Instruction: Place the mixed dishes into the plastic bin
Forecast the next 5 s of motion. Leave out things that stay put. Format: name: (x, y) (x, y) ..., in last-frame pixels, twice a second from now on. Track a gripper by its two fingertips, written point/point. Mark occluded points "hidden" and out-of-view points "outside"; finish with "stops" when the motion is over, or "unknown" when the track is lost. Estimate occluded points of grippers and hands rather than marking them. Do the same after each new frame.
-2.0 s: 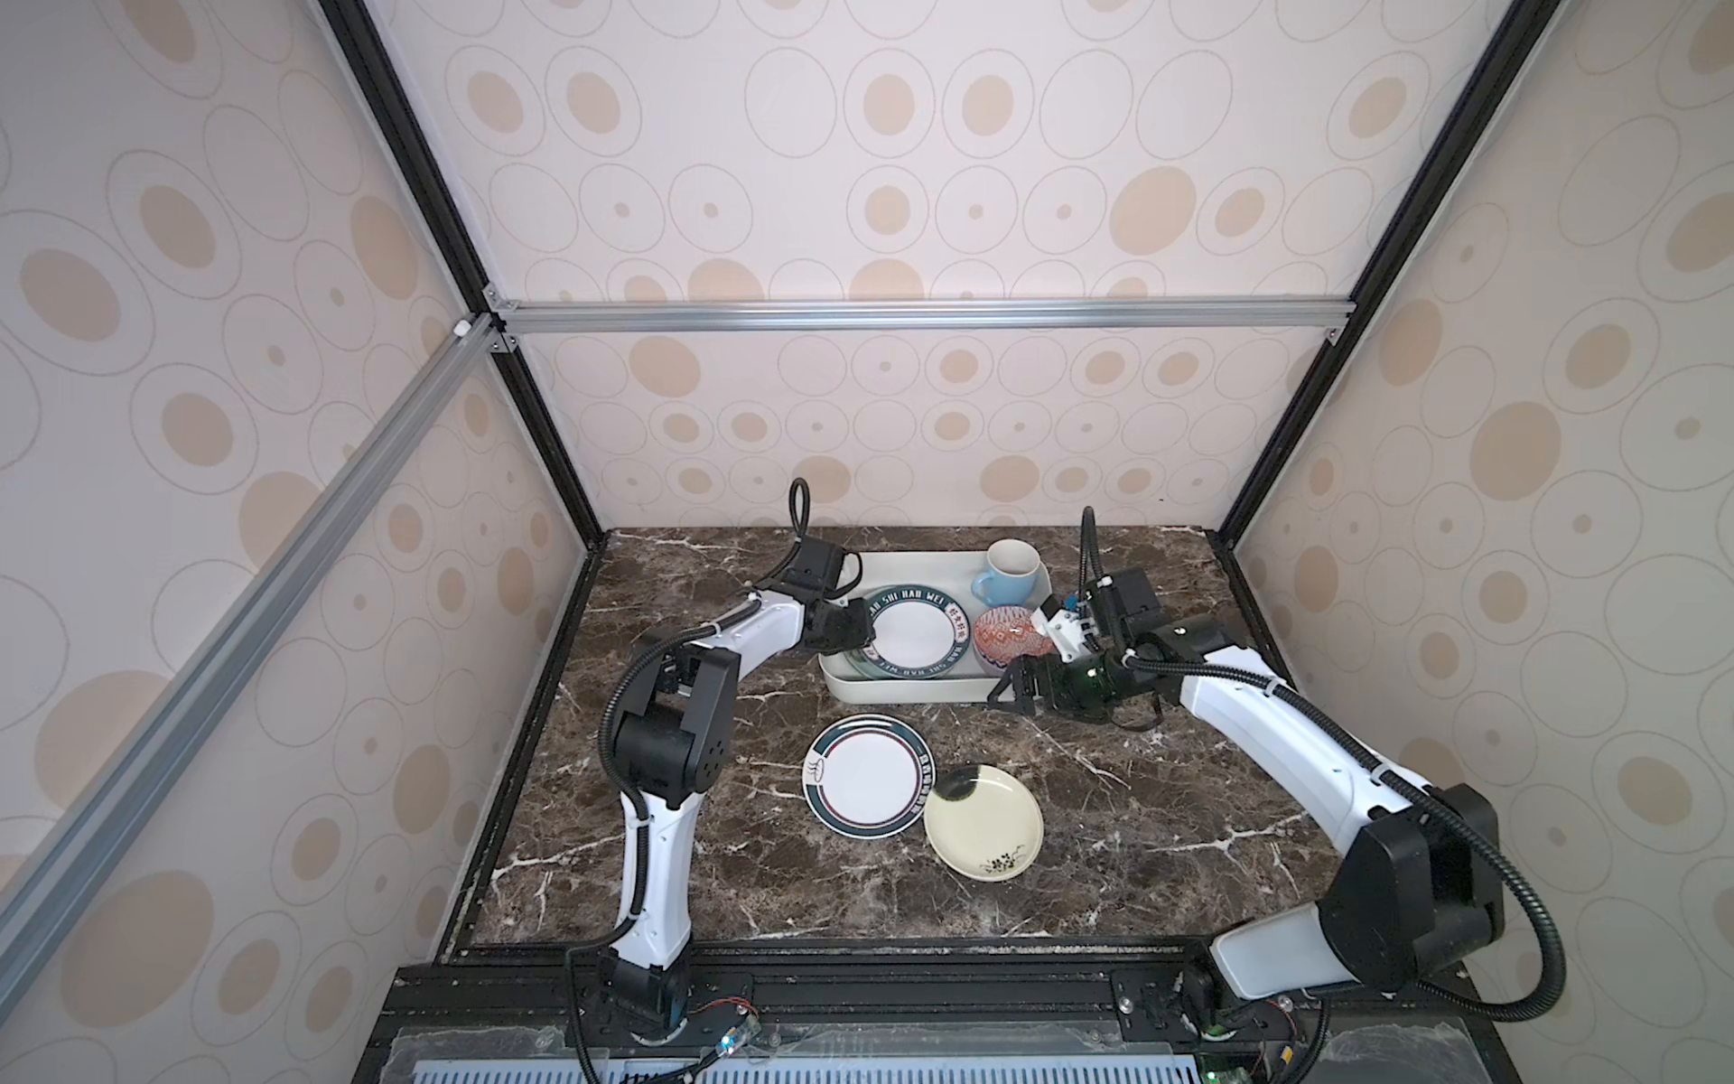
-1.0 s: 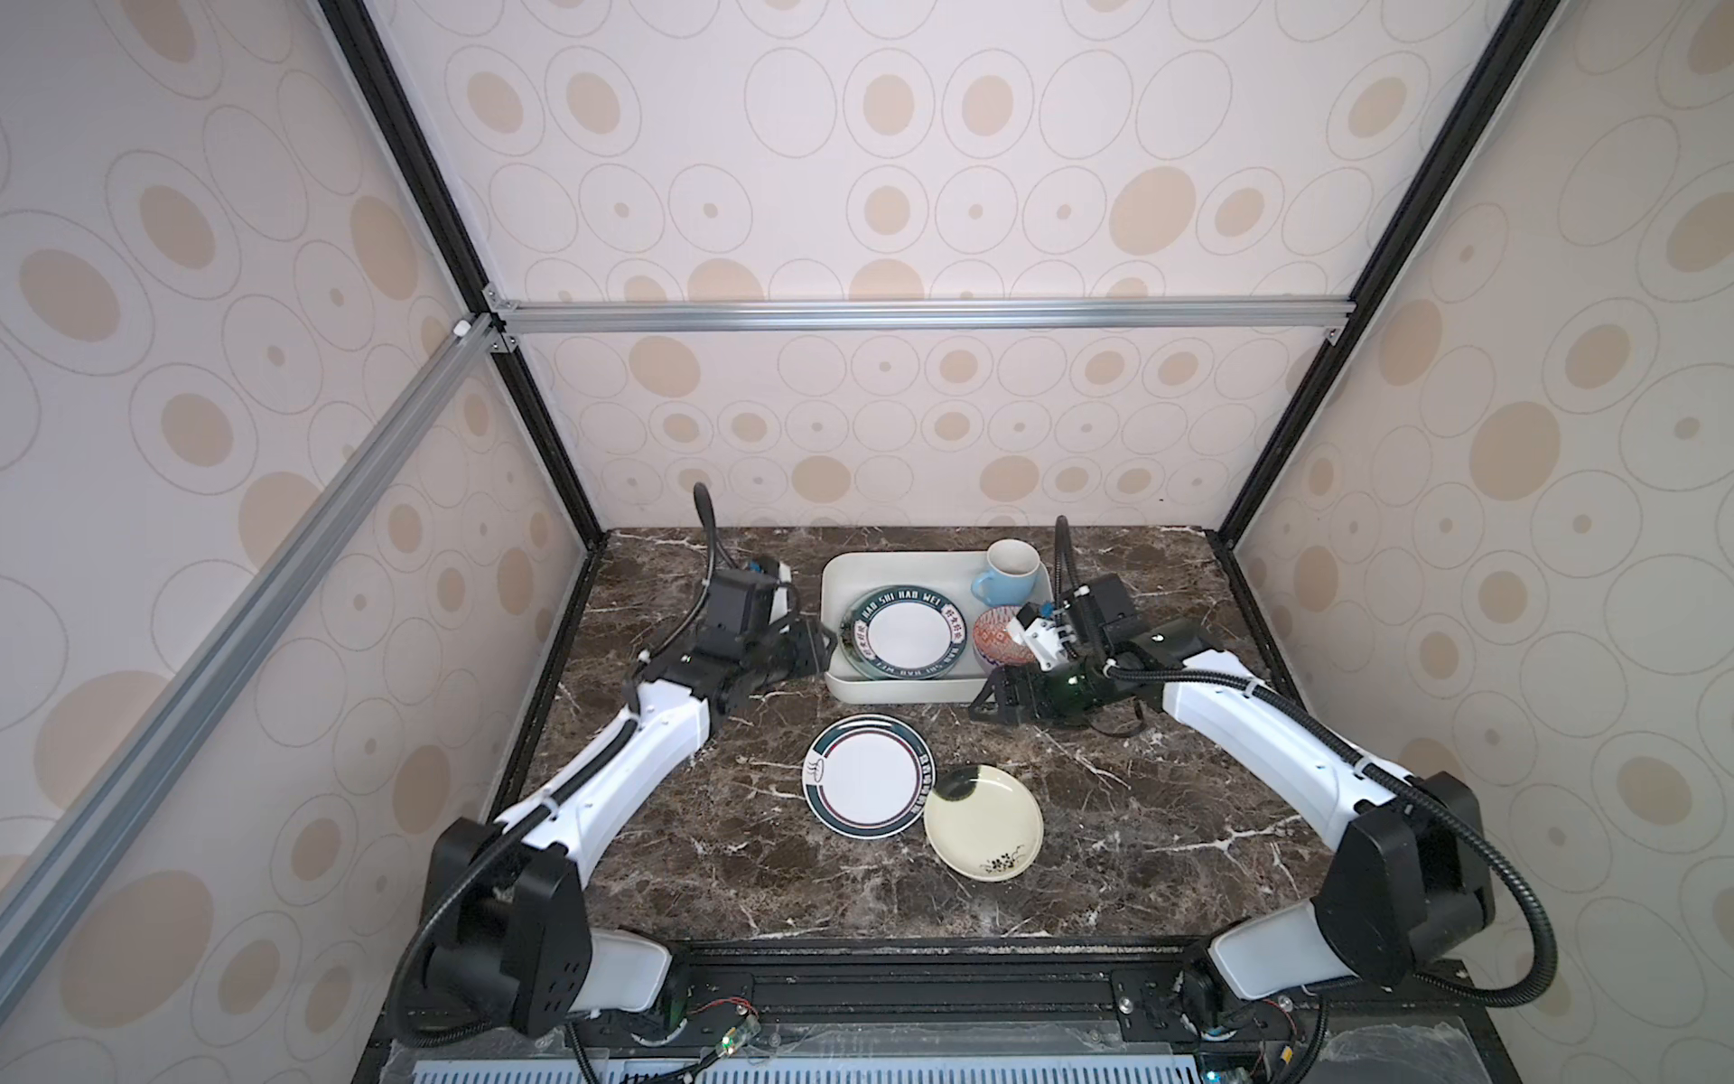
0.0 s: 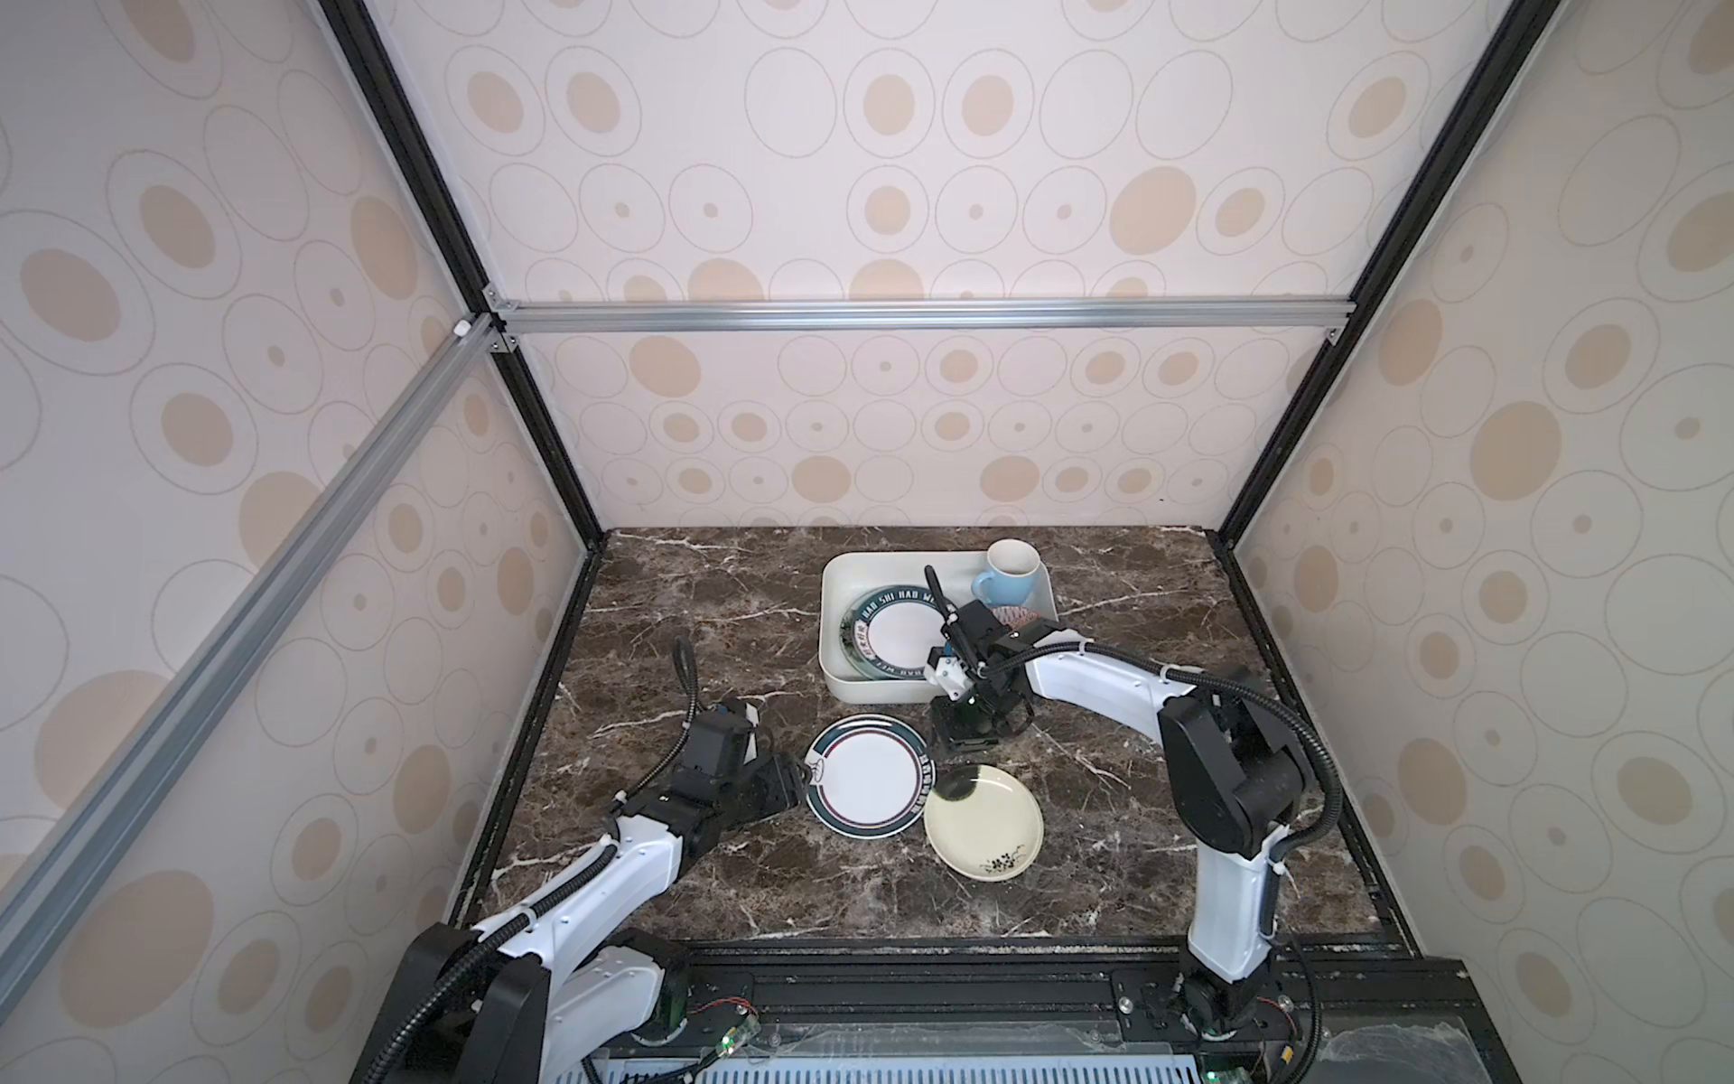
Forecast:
white plate with green and red rim: (867, 775) (867, 775) (866, 776) (864, 778) (869, 772) (863, 722) (879, 662) (904, 625) stops
robot's left gripper: (771, 787)/(809, 773) (782, 790)/(818, 777) (792, 785)/(826, 773) (812, 777)/(817, 775) (817, 763)/(819, 763) (807, 705)/(810, 705) (831, 642)/(833, 642) (867, 599)/(869, 598) (866, 601)/(869, 600) (855, 621)/(875, 616) (844, 609)/(870, 604)
robot's right gripper: (925, 753)/(942, 751) (918, 750)/(932, 749) (907, 751)/(919, 751) (901, 754)/(918, 751) (887, 747)/(929, 740) (916, 737)/(960, 728) (957, 736)/(1001, 731) (971, 725)/(1016, 721) (980, 709)/(1025, 706) stops

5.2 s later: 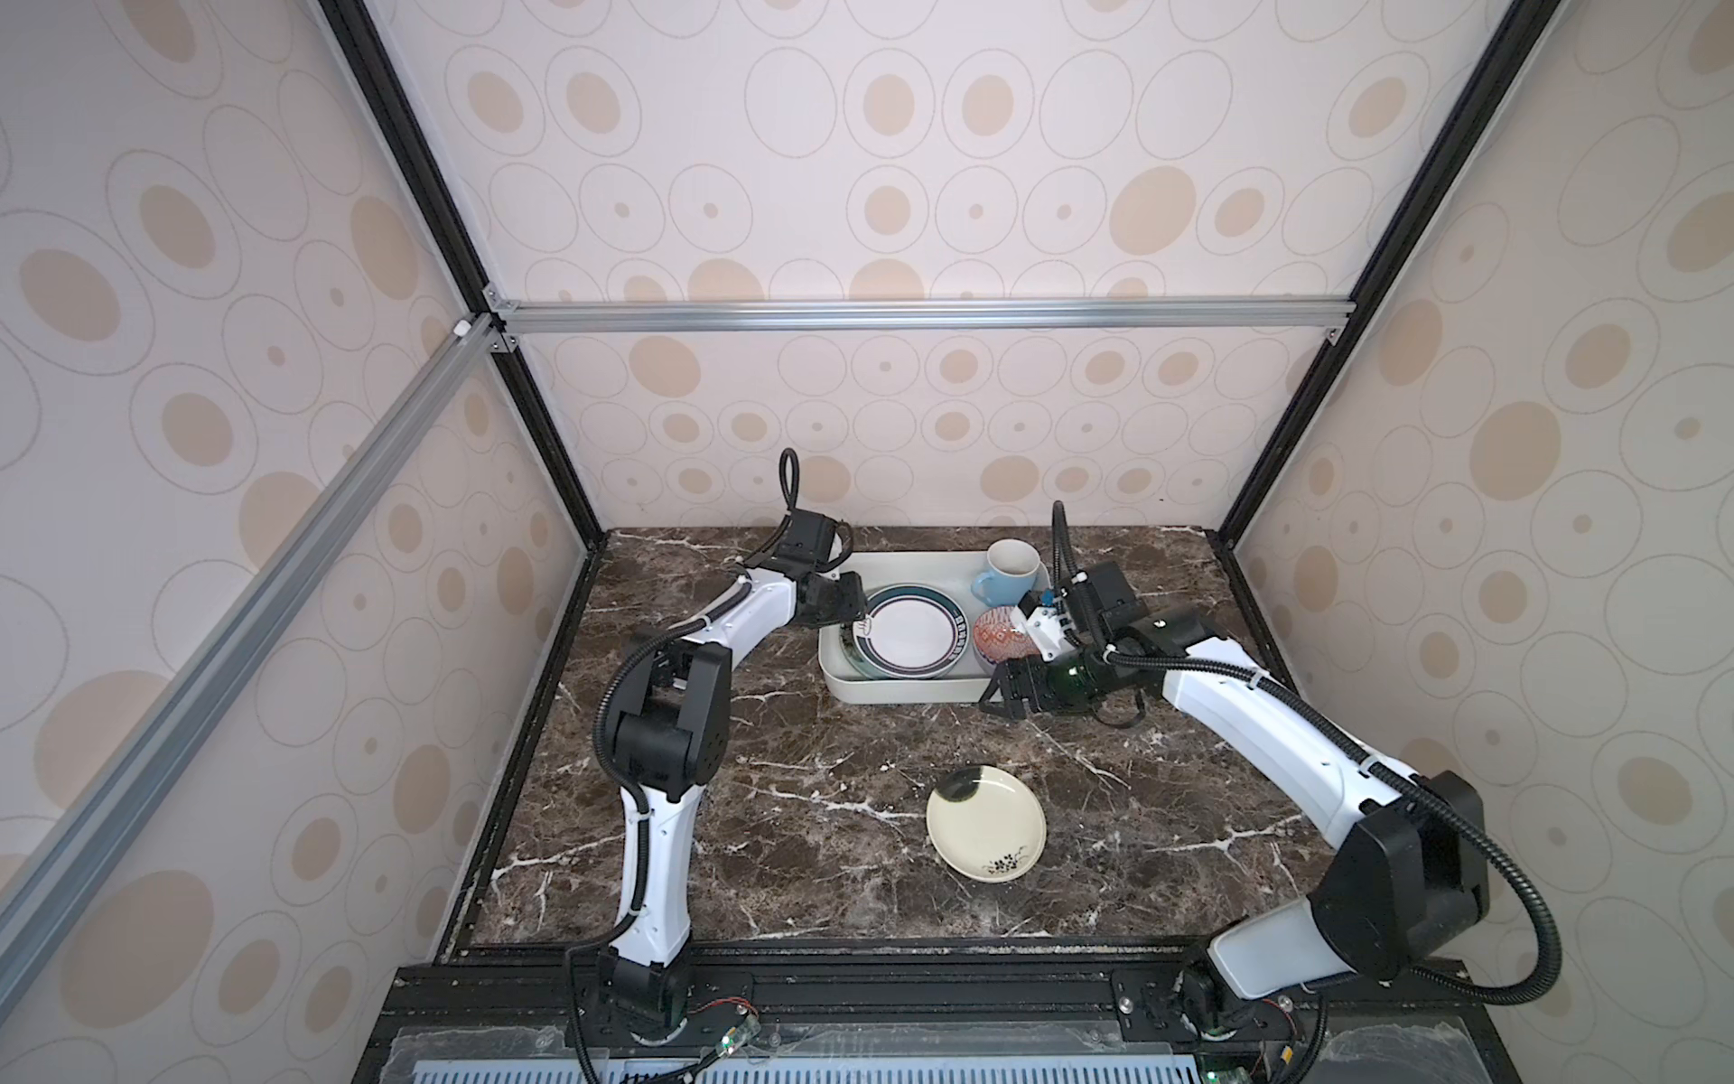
cream plate with dark patch: (986, 824) (986, 824) (986, 824) (984, 824) (978, 824) (973, 824) (973, 824) (982, 815) (981, 792) (954, 706) (910, 616)
robot's left gripper: (841, 610)/(867, 605) (842, 684)/(870, 682) (868, 775)/(897, 774) (874, 773)/(904, 773) (880, 777)/(911, 778) (898, 793)/(929, 795) (920, 829)/(935, 831) (938, 802)/(942, 803) (933, 792)/(936, 793) (916, 697)/(919, 698) (861, 605)/(864, 605)
robot's right gripper: (981, 704)/(1029, 702) (1010, 766)/(1030, 766) (1024, 808)/(1043, 808) (1017, 811)/(1035, 812) (1007, 818)/(1024, 819) (1004, 822)/(1021, 822) (1003, 825)/(1020, 825) (1000, 818)/(1038, 817) (1004, 801)/(1050, 798) (1008, 771)/(1070, 766) (1010, 744)/(1072, 737)

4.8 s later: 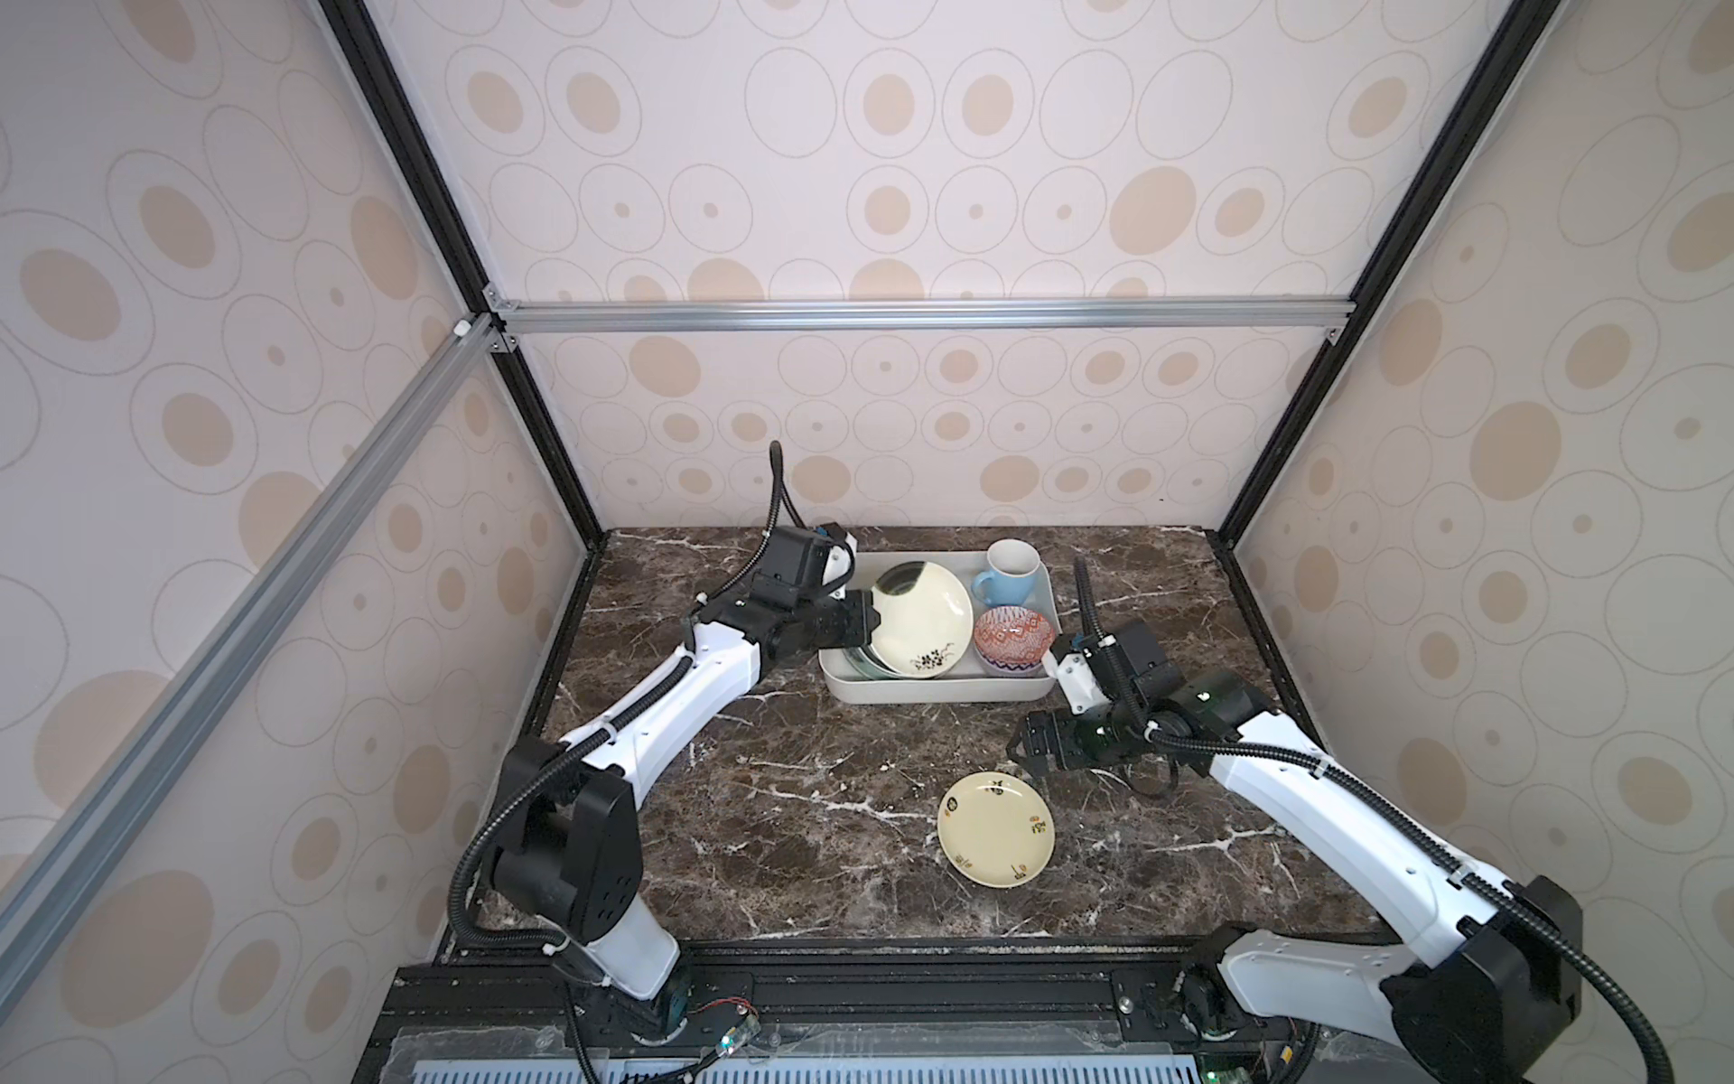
robot's left gripper: (874, 620)/(877, 620) (864, 622)/(867, 621) (871, 620)/(881, 617) (865, 624)/(889, 618) (840, 622)/(871, 615) (832, 752)/(868, 748) (846, 795)/(883, 792) (859, 804)/(894, 802) (877, 809)/(911, 808) (902, 814)/(934, 815) (924, 816)/(940, 817)
robot's right gripper: (1008, 750)/(1070, 743) (1018, 738)/(1080, 734) (1018, 739)/(1080, 736) (1017, 732)/(1079, 730) (1016, 732)/(1077, 730) (1033, 808)/(1063, 809) (1031, 831)/(1053, 833) (1004, 834)/(1024, 834) (1008, 817)/(1042, 815) (1016, 818)/(1050, 816) (1019, 820)/(1065, 816)

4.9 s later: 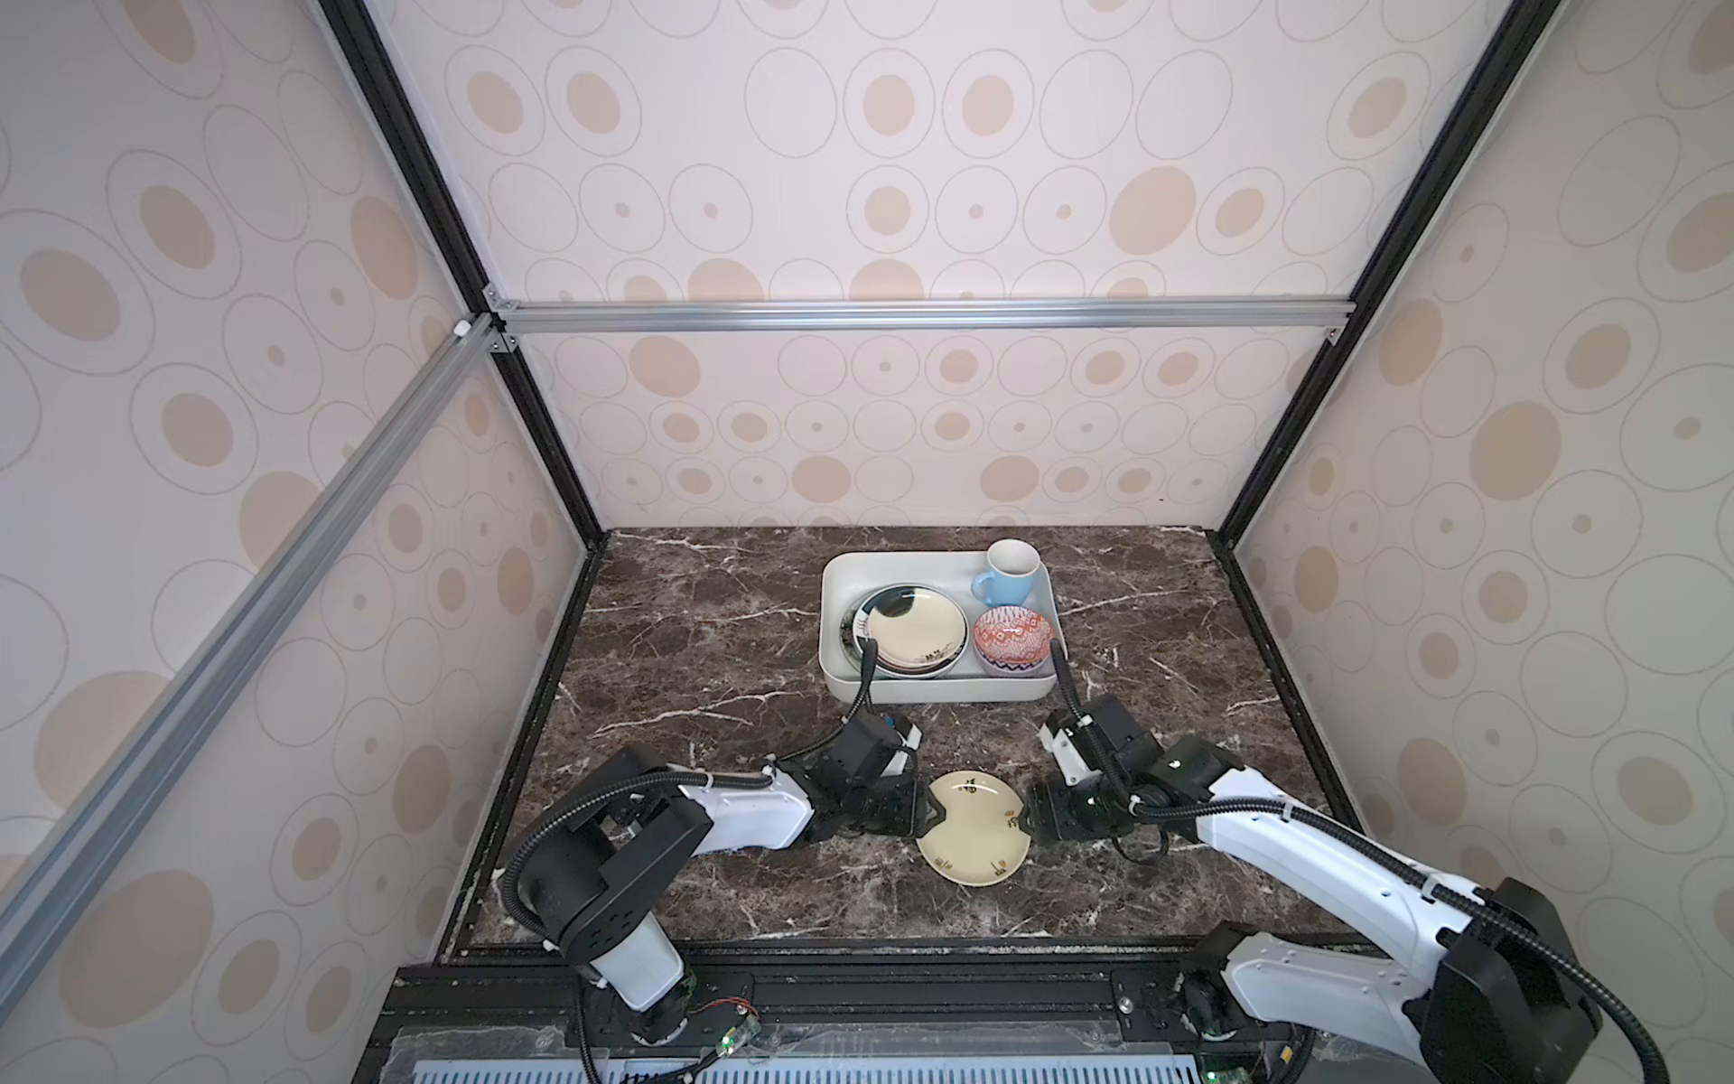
yellow plate with small floral marks: (973, 827) (978, 827) (981, 825) (981, 824) (981, 824) (980, 824) (978, 825) (980, 830) (980, 831) (977, 778) (952, 666)
robot's left gripper: (921, 816)/(944, 817) (928, 815)/(935, 816) (935, 773)/(942, 774) (913, 771)/(937, 775) (907, 796)/(934, 800) (909, 807)/(936, 811) (914, 815)/(939, 818) (925, 819)/(935, 821) (935, 816)/(937, 817) (939, 775)/(942, 775) (893, 636)/(895, 636)
robot's right gripper: (1018, 821)/(1061, 818) (1026, 816)/(1075, 813) (1028, 786)/(1078, 783) (1036, 793)/(1080, 792) (1028, 818)/(1052, 818) (1023, 828)/(1035, 829) (1020, 829)/(1029, 830) (1014, 828)/(1023, 828) (996, 814)/(1043, 814) (1017, 783)/(1071, 782) (1020, 750)/(1075, 746)

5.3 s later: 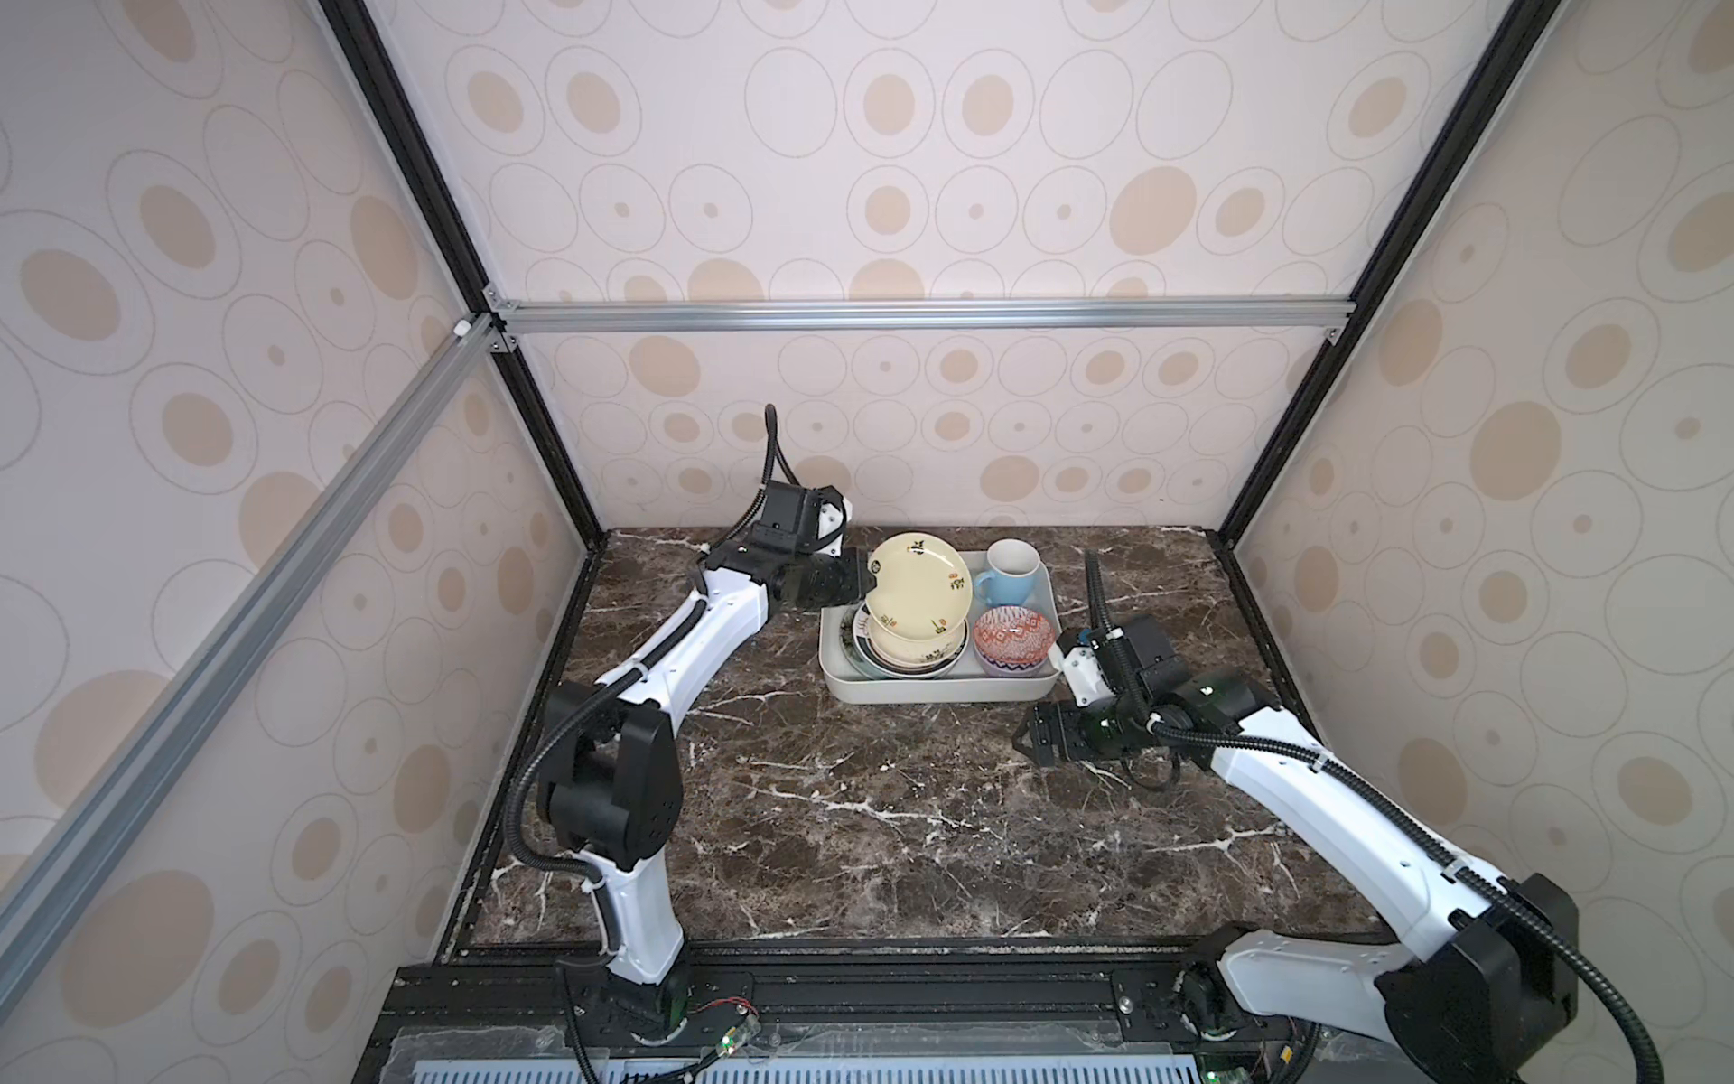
yellow plate with small floral marks: (916, 588) (921, 629) stops
robot's left gripper: (872, 583)/(874, 582) (880, 621)/(882, 621) (881, 618)/(883, 618) (881, 612)/(883, 611) (874, 615)/(880, 613) (856, 621)/(891, 612) (818, 587)/(875, 581) (689, 655)/(761, 644) (643, 701)/(715, 678) (614, 703)/(685, 684) (636, 687)/(705, 675)
robot's right gripper: (1014, 740)/(1069, 737) (1021, 730)/(1076, 729) (1023, 727)/(1079, 727) (1025, 726)/(1080, 726) (1021, 723)/(1076, 724) (1021, 722)/(1076, 724) (1027, 710)/(1085, 710) (1056, 697)/(1126, 697) (1083, 710)/(1157, 713) (1097, 694)/(1171, 696) (1105, 679)/(1173, 680)

